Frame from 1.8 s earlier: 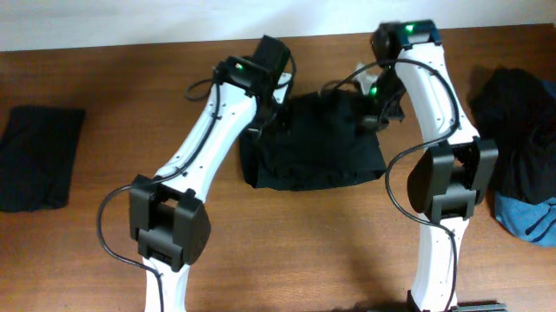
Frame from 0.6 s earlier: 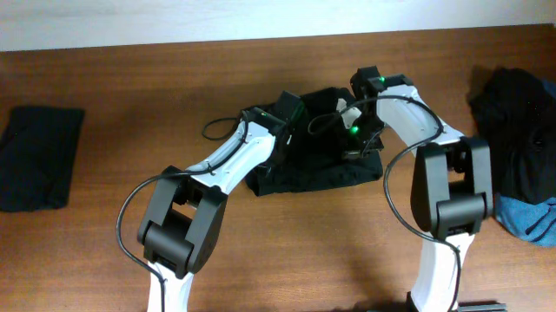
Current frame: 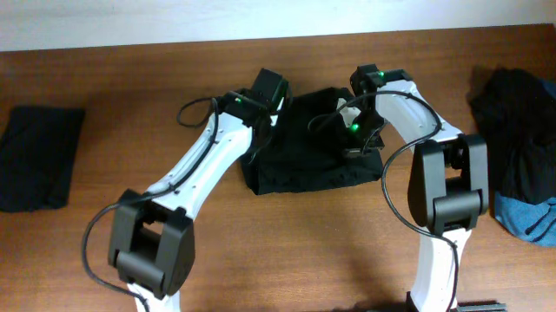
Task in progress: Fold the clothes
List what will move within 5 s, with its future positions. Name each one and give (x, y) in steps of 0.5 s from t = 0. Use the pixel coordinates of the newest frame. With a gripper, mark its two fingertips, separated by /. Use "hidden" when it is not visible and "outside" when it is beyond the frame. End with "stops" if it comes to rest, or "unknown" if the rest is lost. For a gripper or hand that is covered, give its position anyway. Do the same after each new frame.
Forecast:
folded black garment: (309, 142) (309, 142) (309, 142) (309, 142) (309, 142) (309, 142) (309, 142) (309, 142) (312, 142) (317, 142) (316, 128)
robot's left gripper: (269, 142)/(269, 142) (281, 146)/(281, 146) (297, 164)/(297, 164) (288, 186)/(288, 186) (282, 188)/(282, 188) (240, 130)/(273, 133) (219, 143)/(257, 141) (237, 162)/(267, 156) (250, 159)/(276, 152) (270, 157)/(279, 154) (274, 143)/(275, 143)
robot's right gripper: (343, 159)/(345, 159) (351, 149)/(354, 149) (354, 157)/(354, 157) (358, 170)/(358, 170) (365, 173)/(365, 173) (372, 126)/(398, 126) (414, 115)/(454, 124) (435, 114)/(475, 125) (431, 113)/(471, 124) (425, 117)/(464, 128) (427, 114)/(466, 124)

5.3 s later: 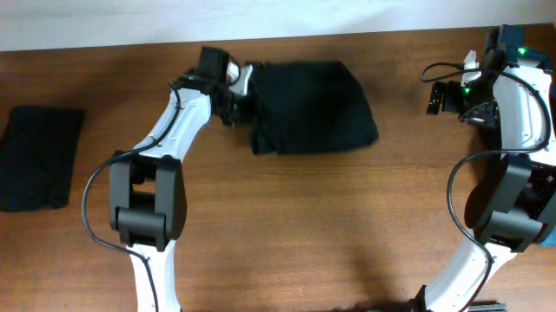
folded black garment: (310, 108) (248, 82) (181, 84) (111, 100) (54, 115) (48, 125) (47, 132) (48, 139) stops
robot's left gripper: (266, 108)/(268, 108) (213, 79)/(215, 78) (124, 87)/(126, 85) (57, 106)/(59, 104) (24, 130)/(26, 128) (19, 147)/(21, 144) (2, 181)/(22, 142) outside (50, 124)/(50, 124) (98, 100)/(136, 84) (101, 99)/(140, 84)

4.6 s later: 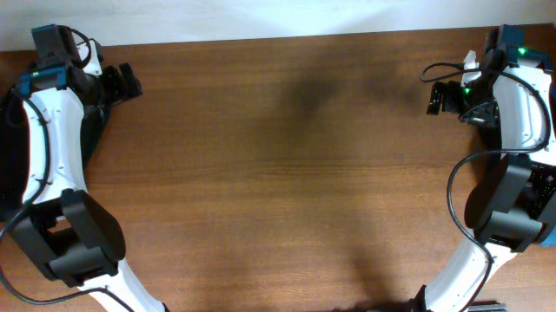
robot's right gripper: (428, 110)/(467, 120) (428, 110)/(467, 120) (415, 74)/(467, 74) (406, 151)/(474, 119) (421, 209)/(486, 184) (387, 184)/(442, 166) (377, 186)/(428, 170) (373, 185)/(422, 170) (375, 185)/(426, 169) (388, 180)/(441, 167) (381, 180)/(430, 172)

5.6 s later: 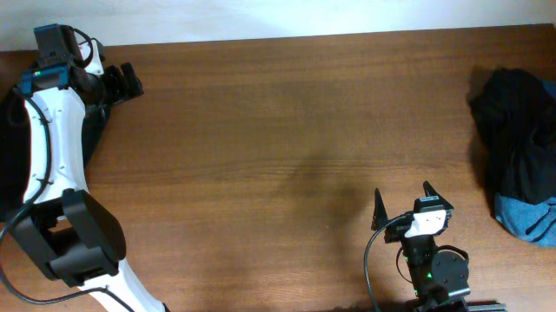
robot's left gripper: (101, 99)/(139, 84) (101, 99)/(139, 84) (100, 98)/(139, 83) (36, 70)/(92, 52) (15, 144)/(83, 121) (90, 203)/(140, 186) (116, 189)/(164, 181) (126, 200)/(171, 193) (134, 201)/(182, 200) stops

